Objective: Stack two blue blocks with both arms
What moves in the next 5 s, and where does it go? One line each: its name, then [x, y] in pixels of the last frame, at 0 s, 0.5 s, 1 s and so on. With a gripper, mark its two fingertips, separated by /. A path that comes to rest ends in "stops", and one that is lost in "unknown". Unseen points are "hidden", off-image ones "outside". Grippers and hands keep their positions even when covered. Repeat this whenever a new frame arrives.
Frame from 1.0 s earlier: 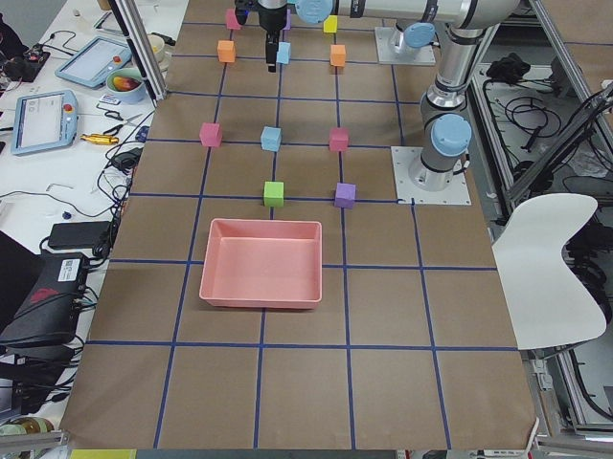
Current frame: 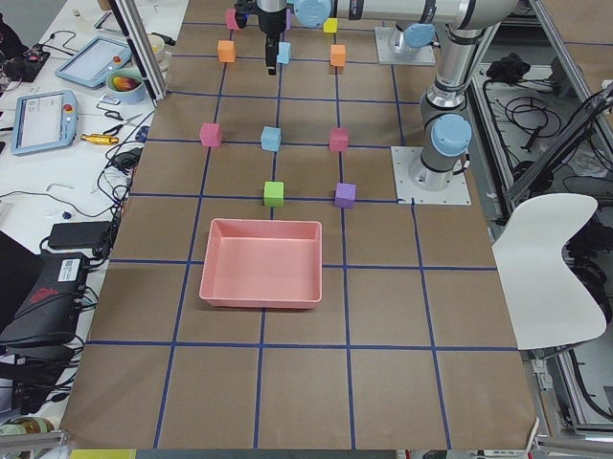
light blue block: [271, 139] [271, 139] [271, 139] [271, 139] [271, 139] [271, 139] [271, 139] [270, 137] [269, 135] [268, 133] [264, 126]
right gripper: [272, 75]/[272, 66] [272, 102]/[272, 93] [272, 129]/[272, 119] [271, 139]/[272, 129] [270, 144]/[271, 134] [270, 144]/[271, 135] [269, 145]/[271, 135] [269, 144]/[270, 134] [268, 141]/[269, 132] [266, 138]/[268, 130] [262, 131]/[264, 122]
left gripper: outside outside outside outside [278, 50]/[280, 42] [274, 50]/[276, 43] [270, 51]/[272, 43] [266, 57]/[267, 49] [261, 68]/[263, 60] [257, 78]/[258, 71] [257, 86]/[259, 78]

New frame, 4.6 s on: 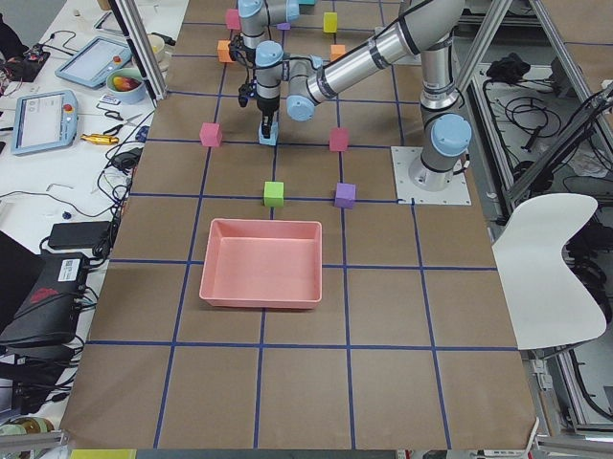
light blue block: [268, 133] [263, 125] [259, 117] [254, 109] [252, 95] [253, 84] [256, 81] stops
right gripper: [266, 138]/[268, 129] [262, 129]/[263, 121] [257, 121]/[259, 112] [253, 113]/[254, 105] [251, 99]/[252, 90] [252, 89]/[253, 80] [255, 86]/[256, 77] [258, 84]/[259, 75] [259, 86]/[259, 75] [261, 79]/[260, 68] [263, 71]/[261, 61]
left gripper: [256, 80]/[258, 73] [258, 87]/[259, 79] [260, 93]/[261, 85] [261, 82]/[262, 73] [261, 64]/[262, 56] [261, 55]/[262, 48] [261, 55]/[262, 48] [261, 55]/[262, 48] [261, 55]/[262, 48] outside outside

